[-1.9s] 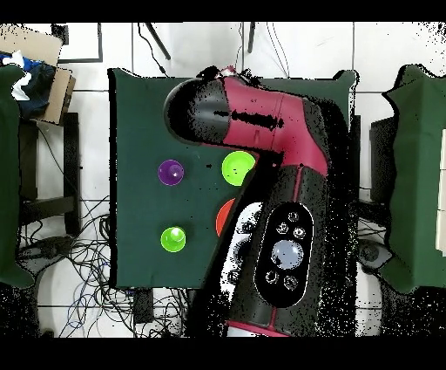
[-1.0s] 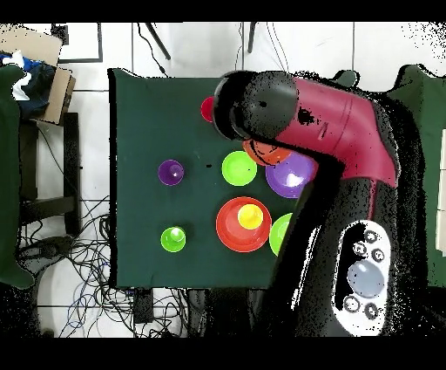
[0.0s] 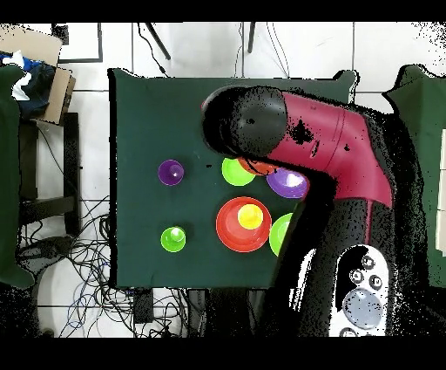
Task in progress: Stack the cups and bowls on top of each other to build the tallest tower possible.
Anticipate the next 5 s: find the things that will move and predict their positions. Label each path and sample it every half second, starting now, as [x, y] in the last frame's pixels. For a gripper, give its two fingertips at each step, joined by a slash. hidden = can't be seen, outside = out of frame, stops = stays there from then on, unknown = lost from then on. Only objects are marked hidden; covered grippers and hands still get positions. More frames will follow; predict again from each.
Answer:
small orange bowl: [260, 151] hidden hidden hidden [249, 166] [245, 169] [241, 177] [244, 186] [245, 186] [245, 189] [244, 194]
gripper: [260, 119]/[260, 119] [258, 132]/[258, 132] [251, 145]/[251, 145] [246, 151]/[246, 151] [241, 144]/[241, 144] [235, 150]/[235, 150] [232, 157]/[232, 157] [234, 167]/[234, 167] [235, 167]/[235, 167] [235, 171]/[235, 171] [234, 174]/[234, 174]

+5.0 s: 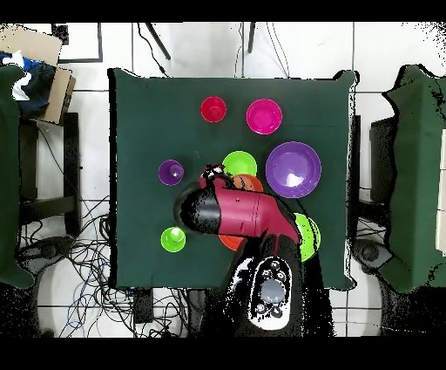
small orange bowl: [244, 194] [245, 200] [247, 206] [250, 213] [251, 215] stops
gripper: [234, 174]/[234, 174] [235, 177]/[235, 177] [235, 188]/[235, 188] [236, 194]/[236, 194] [239, 196]/[239, 196] [240, 196]/[240, 196] [240, 198]/[240, 198] stops

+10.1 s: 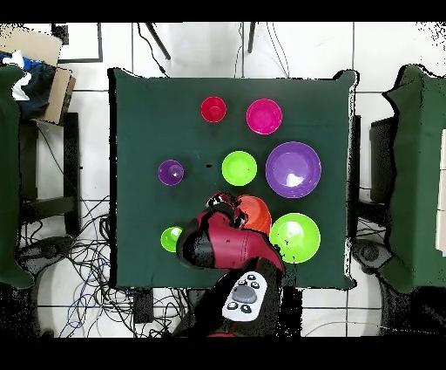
small orange bowl: [248, 213] [246, 213] [246, 213] [246, 213] [246, 213] [241, 204] [232, 197] [233, 197] [235, 196] [209, 195] [206, 195]
gripper: [239, 196]/[239, 196] [236, 196]/[236, 196] [236, 196]/[236, 196] [236, 196]/[236, 196] [236, 196]/[236, 196] [233, 193]/[238, 198] [231, 191]/[241, 200] [231, 191]/[241, 201] [231, 191]/[242, 201] [234, 196]/[244, 207] [237, 201]/[246, 213]

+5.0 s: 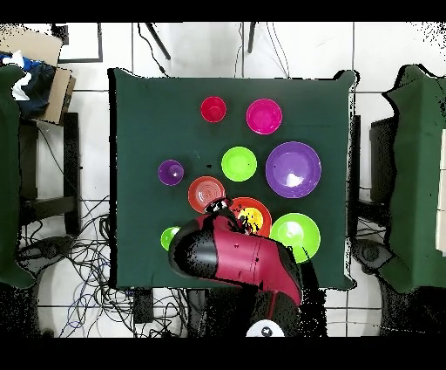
gripper: [237, 201]/[246, 213] [236, 201]/[246, 213] [236, 201]/[245, 213] [230, 195]/[239, 206] [221, 187]/[231, 198] [224, 183]/[234, 193] [228, 175]/[237, 186] [232, 158]/[242, 169] [238, 139]/[248, 151] stops

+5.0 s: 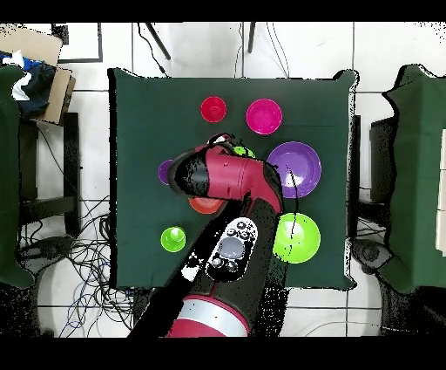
gripper: [239, 139]/[248, 151] [231, 131]/[241, 143] [221, 118]/[230, 131] [223, 117]/[232, 129] [230, 122]/[239, 134] [237, 123]/[246, 134] [238, 118]/[247, 129] [239, 118]/[248, 129] [238, 118]/[247, 129] [238, 119]/[247, 130] [241, 126]/[249, 136]

